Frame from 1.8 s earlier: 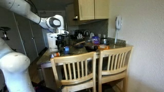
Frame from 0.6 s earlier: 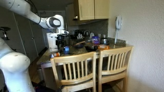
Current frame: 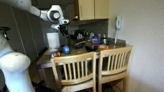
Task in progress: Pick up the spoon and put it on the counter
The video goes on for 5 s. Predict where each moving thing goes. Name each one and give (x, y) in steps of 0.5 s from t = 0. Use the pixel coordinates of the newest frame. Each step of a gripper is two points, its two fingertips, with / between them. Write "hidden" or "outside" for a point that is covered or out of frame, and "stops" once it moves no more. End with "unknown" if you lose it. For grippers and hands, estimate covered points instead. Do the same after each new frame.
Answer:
gripper: (68, 38)/(64, 36) (68, 38)/(64, 36) (68, 38)/(64, 36) (68, 38)/(64, 36) (69, 39)/(65, 37) (69, 35)/(66, 33) (68, 35)/(64, 34) (65, 38)/(62, 37) (67, 35)/(64, 34) (72, 37)/(69, 37) (74, 39)/(72, 38)

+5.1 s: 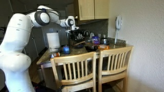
gripper: (76, 41)/(74, 40) (76, 41)/(74, 40) (77, 43)/(75, 41) (77, 44)/(75, 43) (77, 45)/(75, 44) (77, 44)/(75, 44) (77, 45)/(75, 45) (77, 46)/(75, 46) (77, 45)/(76, 45) (77, 45)/(76, 44) (76, 46)/(75, 45)

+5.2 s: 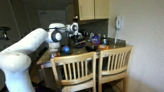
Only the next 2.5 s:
wooden spoon: (78, 43) (79, 44) (79, 44) (79, 42) (76, 42) (68, 50)
gripper: (76, 46)/(75, 45) (76, 45)/(76, 45) (76, 45)/(76, 45) (77, 42)/(77, 42) (73, 40)/(73, 40) (68, 37)/(67, 37)

